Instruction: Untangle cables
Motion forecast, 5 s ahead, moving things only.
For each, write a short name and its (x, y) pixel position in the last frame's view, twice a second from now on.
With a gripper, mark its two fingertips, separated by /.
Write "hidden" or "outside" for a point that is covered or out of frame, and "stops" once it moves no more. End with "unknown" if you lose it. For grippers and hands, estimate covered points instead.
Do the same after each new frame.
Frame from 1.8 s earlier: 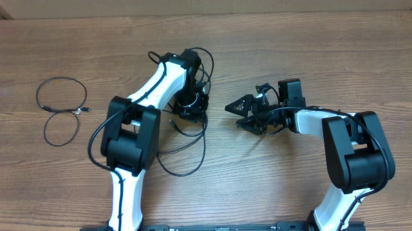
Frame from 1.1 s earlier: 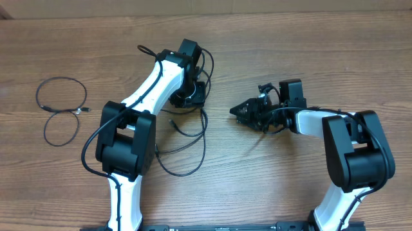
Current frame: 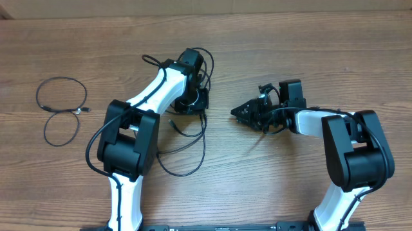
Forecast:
thick black cable: (190, 119) (188, 119) (191, 116) (195, 113) (197, 107) (193, 99) (192, 102) (194, 105) (195, 105) (184, 107) (166, 114)
thin black USB cable: (186, 126) (184, 128) (191, 124) (197, 121) (202, 117) stops
robot's left gripper: (198, 113)/(203, 112) (199, 116)/(200, 116) (211, 102)/(211, 102) (204, 85)/(204, 85) (196, 77)/(196, 77) (176, 63)/(177, 63) (174, 70)/(174, 70) (180, 75)/(180, 75) (177, 76)/(177, 76) (165, 79)/(165, 79) (120, 100)/(121, 100)
robot's right gripper: (233, 113)/(237, 118) (234, 114)/(237, 117) (233, 114)/(237, 118) (228, 115)/(234, 120) (229, 114)/(235, 119) (230, 116)/(234, 119) (233, 124)/(228, 116) (227, 105)/(233, 99) (229, 96)/(241, 94) (231, 93)/(246, 94) (231, 95)/(244, 97)

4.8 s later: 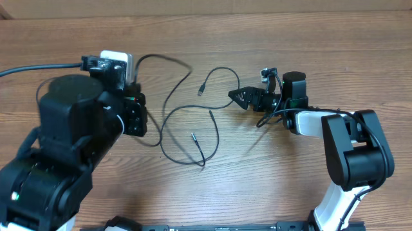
thick black cable: (166, 110) (166, 119) (165, 128) (165, 136) (167, 140) (167, 138) (175, 83) (167, 80) (156, 62) (181, 78) (175, 91)
thin black USB cable: (203, 116) (203, 116) (202, 116) (202, 116) (202, 116) (202, 116) (196, 103) (196, 101) (201, 96) (203, 104) (205, 115)
robot's left gripper: (139, 86)/(139, 86) (117, 108)/(119, 108) (137, 117)/(148, 117) (153, 141)/(175, 141) (164, 162)/(178, 161) (174, 157)/(174, 157) (171, 98)/(172, 98) (161, 85)/(161, 85) (156, 59)/(156, 59) (179, 82)/(179, 82) (193, 92)/(193, 92)
robot's right gripper: (231, 94)/(245, 96) (231, 96)/(244, 98) (230, 97)/(244, 100) (230, 98)/(244, 100) (231, 98)/(244, 100) (229, 99)/(240, 101) (229, 102)/(240, 107) (230, 105)/(241, 120) (230, 105)/(239, 119) (226, 107)/(228, 123) (205, 113)/(210, 128)

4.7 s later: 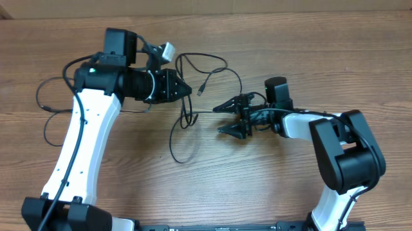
thick black cable: (191, 87) (162, 94) (150, 102) (148, 112) (145, 121) stops
robot's left gripper: (189, 90)/(189, 90) (181, 97)/(181, 97) (130, 119)/(140, 116) (142, 111)/(160, 107) (147, 126)/(158, 122) (140, 137)/(169, 127) stops
robot's right gripper: (215, 112)/(219, 128) (209, 115)/(215, 127) (225, 110)/(230, 120) (230, 102)/(238, 114) (231, 100)/(240, 113) (229, 95)/(241, 113) (229, 95)/(241, 113) (229, 95)/(241, 113) (229, 96)/(241, 114) (236, 115)/(236, 115) (222, 110)/(228, 112)

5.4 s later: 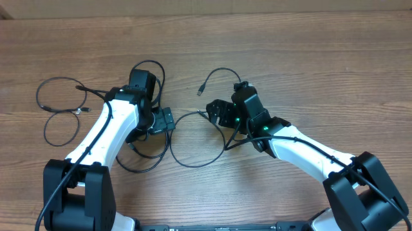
thin black USB cable: (207, 117) (207, 117) (207, 117) (207, 117) (207, 117) (208, 120) (209, 123) (212, 125) (217, 126) stops
robot's left gripper: (140, 136)/(169, 127) (140, 136)/(169, 127) (134, 135)/(164, 129) (183, 118)/(184, 118) (186, 121)/(192, 121) (177, 113)/(186, 114) (179, 122)/(181, 123) (184, 139)/(184, 139) (192, 130)/(195, 130) (208, 120)/(222, 125) (233, 107)/(233, 107)
robot's right gripper: (210, 108)/(234, 113) (242, 101)/(268, 112) (309, 112)/(326, 135) (315, 111)/(331, 136) stops

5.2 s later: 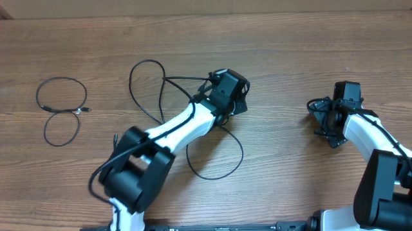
thin black USB cable: (217, 126) (217, 127) (216, 136) (216, 139) (216, 139) (216, 139) (213, 137) (212, 136) (211, 135) (210, 134) (216, 131)
robot's left gripper: (236, 102)/(236, 102) (239, 116)/(239, 116) (237, 147)/(237, 147) (234, 138)/(235, 138) (213, 146)/(223, 140) (216, 140)/(217, 140) (217, 129)/(217, 129) (210, 121)/(211, 121) (192, 125)/(197, 121) (198, 134)/(207, 126) (216, 123)/(216, 123)

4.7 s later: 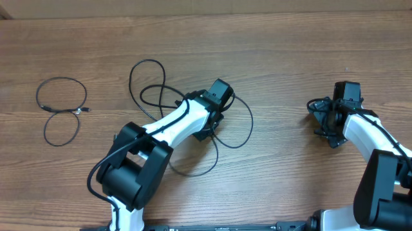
thin black USB cable: (210, 134) (220, 128) (221, 114) (222, 118) (222, 120) (221, 120) (220, 127) (218, 135) (218, 135) (220, 135) (222, 135)
robot's left gripper: (204, 128)/(205, 126) (225, 120)/(225, 120) (236, 73)/(236, 73) (245, 85)/(246, 85) (231, 77)/(231, 77) (215, 87)/(216, 87) (207, 105)/(218, 108) (206, 105)/(227, 110) (218, 124)/(231, 119) (209, 129)/(226, 108) (212, 124)/(220, 113)

